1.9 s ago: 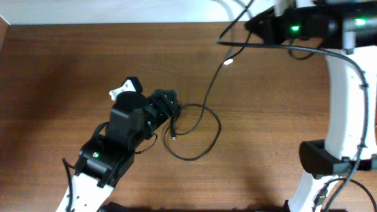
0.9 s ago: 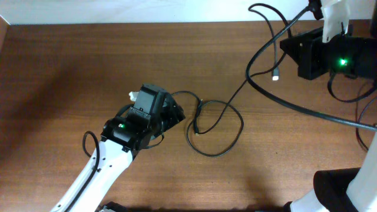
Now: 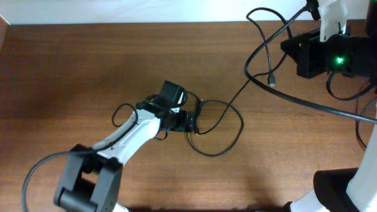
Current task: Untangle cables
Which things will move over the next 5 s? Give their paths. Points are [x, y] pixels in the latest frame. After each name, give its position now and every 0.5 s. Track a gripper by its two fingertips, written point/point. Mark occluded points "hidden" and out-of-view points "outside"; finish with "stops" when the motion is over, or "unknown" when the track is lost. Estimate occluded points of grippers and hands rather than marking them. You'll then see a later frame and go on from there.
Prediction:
long black cable: [254, 72] [252, 72] [253, 72] [253, 72] [258, 71] [265, 71] [266, 69] [259, 54] [246, 44] [247, 40] [302, 53]
short black cable: [207, 121] [207, 121] [207, 121] [205, 121] [204, 116] [203, 108] [167, 95] [190, 105] [204, 102] [213, 103] [203, 112]
robot's left gripper: [166, 122]/[192, 125] [174, 123]/[199, 130] [171, 122]/[194, 127] [176, 123]/[189, 126] [180, 127]/[186, 128] [186, 111]/[186, 111] [150, 103]/[150, 103] [171, 109]/[171, 109] [185, 112]/[185, 112] [195, 108]/[195, 108] [185, 116]/[185, 116]
robot's right gripper: [283, 45]/[283, 45] [283, 45]/[283, 45] [284, 45]/[284, 45] [284, 45]/[284, 45] [285, 45]/[285, 45] [299, 43]/[299, 43] [302, 42]/[302, 42] outside outside outside outside

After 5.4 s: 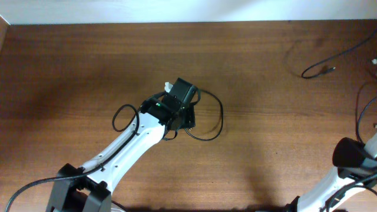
long black cable: [339, 59] [343, 77] [343, 71] stops
short black cable: [203, 113] [203, 113] [203, 113] [216, 100] [239, 77] [245, 84] [244, 86] [243, 82] [249, 76] [267, 64] [281, 55]
robot's left gripper: [184, 118]/[184, 118] [184, 118]/[184, 118] [184, 118]/[184, 118] [198, 102]/[198, 102] [220, 71]/[220, 71] [230, 68]/[230, 68] [230, 58]/[230, 58] [233, 61]/[233, 61] [221, 69]/[245, 79] [201, 103]/[226, 111] [198, 108]/[223, 115]
robot's right gripper: outside outside [363, 14]/outside [337, 28]/[364, 38] [312, 32]/[326, 32] [248, 37]/[260, 33] [224, 43]/[235, 45] [227, 45]/[227, 45] [235, 34]/[235, 34] outside outside

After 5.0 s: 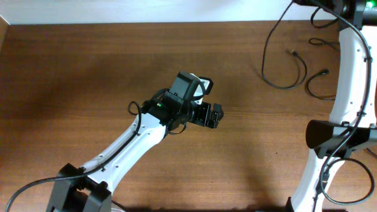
short black cable: [282, 54] [259, 61] stops
robot's left gripper: [198, 108]/[223, 115] [198, 108]/[223, 115] [198, 108]/[223, 115] [198, 108]/[223, 115] [198, 108]/[223, 115] [197, 108]/[222, 115] [196, 101]/[219, 117] [198, 82]/[220, 107] [192, 91]/[211, 119] [180, 99]/[202, 127] [164, 107]/[189, 131]
robot's right gripper: outside outside stops

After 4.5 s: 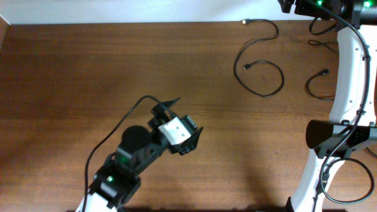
robot's left gripper: [180, 99]/[202, 127] [164, 107]/[189, 131] [153, 105]/[181, 127] [155, 111]/[181, 133] [151, 120]/[177, 140] [141, 127]/[167, 144] [122, 126]/[152, 136] [113, 126]/[145, 133] [107, 126]/[139, 131] stops

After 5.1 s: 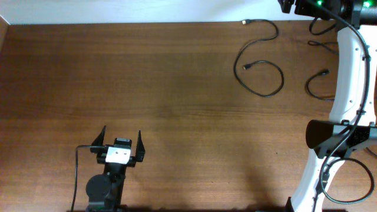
robot's right gripper: outside/[307, 0] outside/[310, 0] outside/[328, 2] outside [295, 46]/[331, 48] [281, 85]/[313, 84] [281, 107]/[314, 105] [278, 120]/[310, 117] [272, 128]/[302, 126] [265, 130]/[296, 124] [265, 130]/[296, 124]

